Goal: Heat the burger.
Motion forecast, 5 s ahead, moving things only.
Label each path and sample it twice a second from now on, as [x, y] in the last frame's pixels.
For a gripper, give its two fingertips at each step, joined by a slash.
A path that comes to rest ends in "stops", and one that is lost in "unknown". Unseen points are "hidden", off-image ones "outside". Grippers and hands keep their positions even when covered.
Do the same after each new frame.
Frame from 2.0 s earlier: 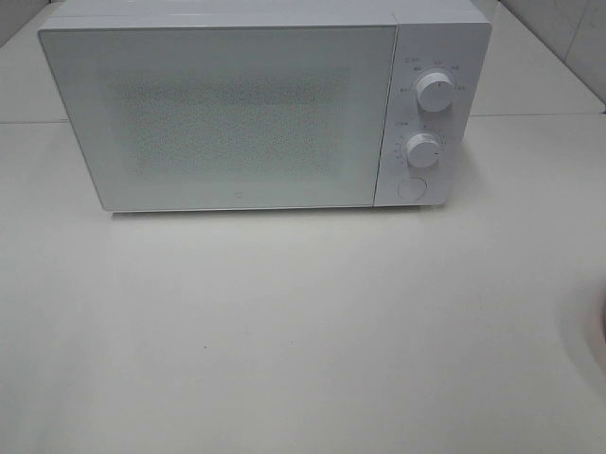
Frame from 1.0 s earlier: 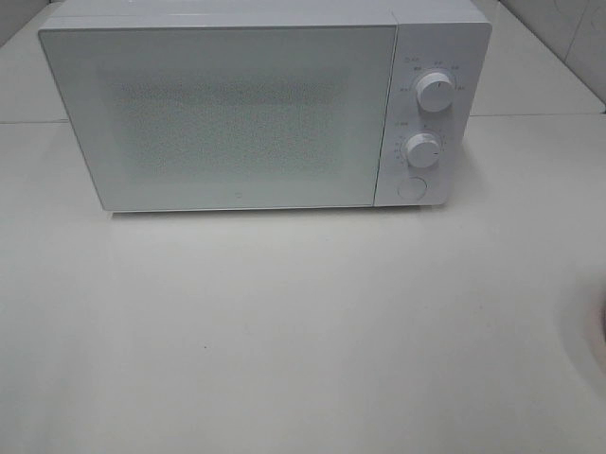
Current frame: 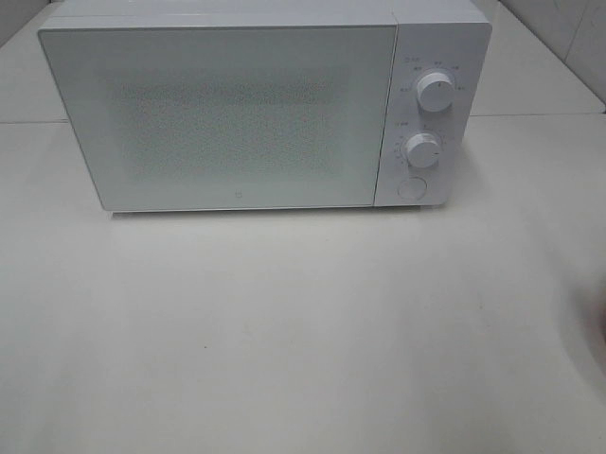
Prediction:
black robot gripper: outside [565, 91]/[561, 106] [544, 125]/[541, 132] [534, 147]/[533, 152] [487, 171]/[487, 178] [468, 195]/[468, 201] [440, 184]/[440, 190] [424, 183]/[424, 189] [412, 184]/[412, 190] [404, 187]/[404, 193] [406, 183]/[406, 189]

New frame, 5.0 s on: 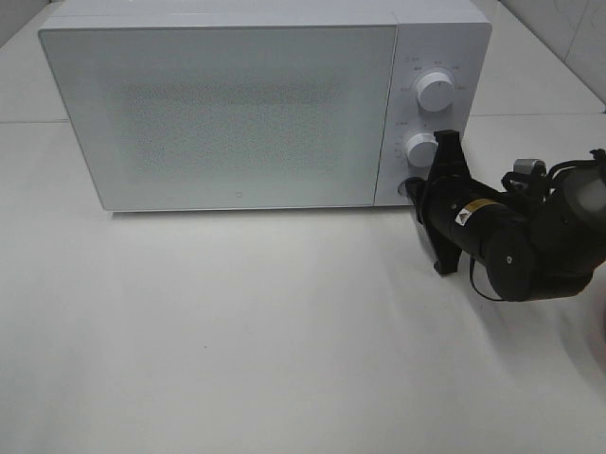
white microwave door: [227, 117] [228, 118] [190, 162] [152, 206] [142, 215] stops
black robot gripper: [406, 183]/[406, 189] [403, 184]/[403, 190] [403, 184]/[403, 191] [403, 184]/[403, 191] [408, 183]/[408, 190] [423, 180]/[423, 186] [438, 194]/[439, 200] [449, 216]/[448, 222] [462, 245]/[461, 258] [520, 259]/[526, 274] outside

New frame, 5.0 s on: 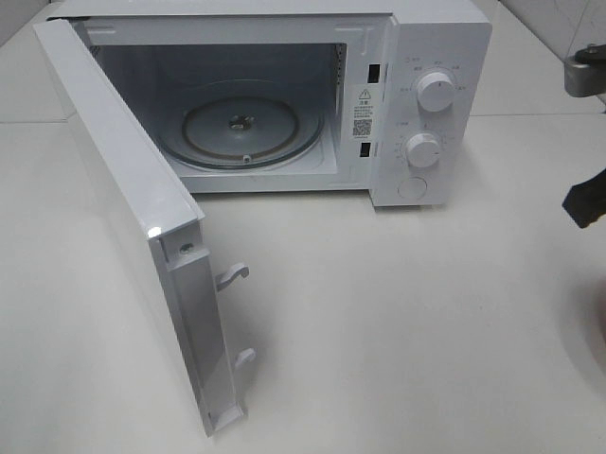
black robot gripper: outside outside outside outside outside [593, 336]/[587, 348] [579, 349]/[567, 362] [578, 348]/[562, 364] [602, 348]/[592, 360] [604, 346]/[596, 357] [604, 348]/[604, 357]

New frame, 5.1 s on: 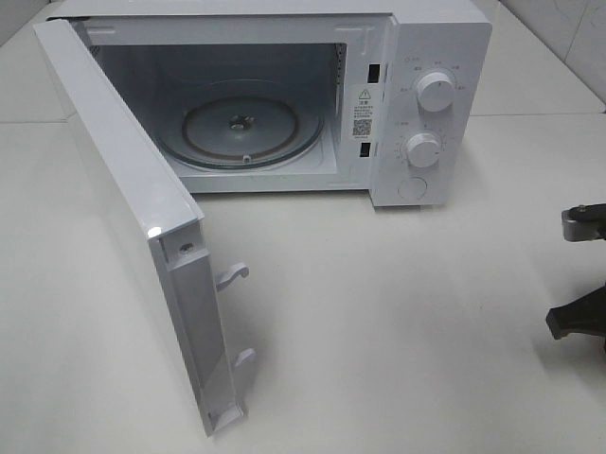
pink plate: hidden hidden hidden hidden [604, 260] [601, 252] [593, 238] [566, 235] [539, 231] [500, 222] [456, 210]
burger: hidden hidden hidden hidden hidden hidden [597, 192] [563, 189] [530, 186] [483, 182] [433, 172]
black robot gripper: [604, 348]/[604, 358] [604, 359]/[604, 371] [604, 326]/[604, 339] [604, 312]/[604, 325] [604, 302]/[604, 315] [604, 289]/[604, 302] [604, 274]/[604, 288] [586, 270]/[585, 283] [567, 265]/[565, 278] [538, 253]/[536, 266] [504, 236]/[502, 250]

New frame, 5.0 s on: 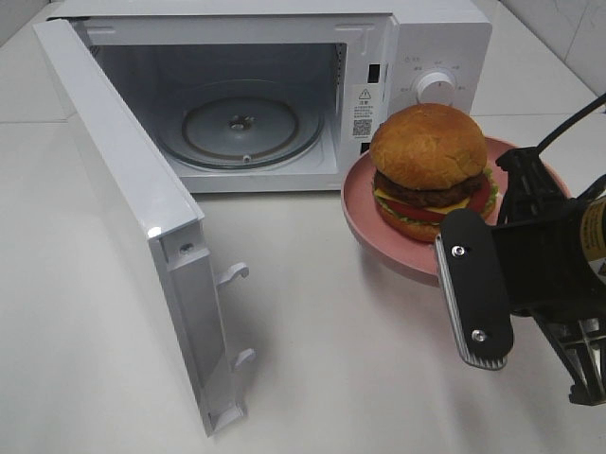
pink plate: [456, 210] [419, 195] [390, 185] [368, 198] [347, 220] [333, 234] [329, 237] [320, 235] [311, 224] [306, 208] [287, 192]
burger: [433, 172] [394, 158] [369, 149] [345, 166] [324, 188] [312, 199] [310, 201] [302, 199] [294, 189] [291, 174] [276, 159]
black robot gripper: [504, 236]/[502, 250] [480, 224]/[478, 237] [464, 220]/[463, 233] [450, 236]/[449, 250] [438, 256]/[437, 270] [432, 266]/[430, 279] [429, 268]/[427, 281] [415, 264]/[413, 277] [397, 250]/[396, 263] [383, 231]/[382, 243] [355, 210]/[354, 222]

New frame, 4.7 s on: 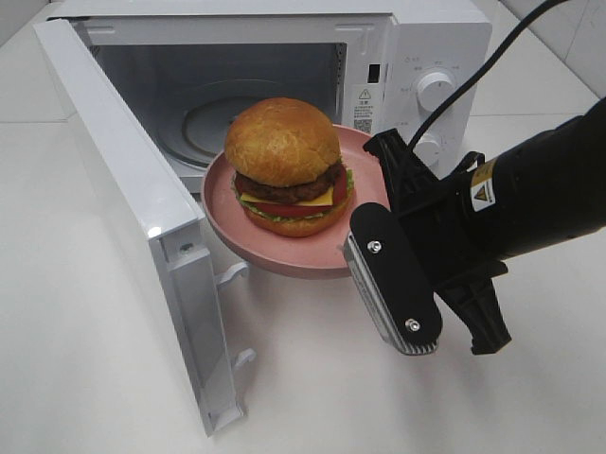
pink plate: [299, 201] [279, 186] [259, 171] [250, 154] [253, 153] [241, 149] [224, 137] [221, 125] [222, 117] stops
burger: [288, 166] [269, 153] [250, 140] [243, 124] [245, 126] [233, 122] [216, 110] [215, 99] [218, 91] stops
black robot gripper: [372, 220]/[371, 233] [344, 203]/[343, 215] [316, 185]/[315, 197] [301, 165]/[300, 177] [297, 162]/[296, 173] [278, 155]/[277, 165] [255, 142]/[255, 152] [248, 132]/[248, 142] [246, 127]/[246, 137] stops

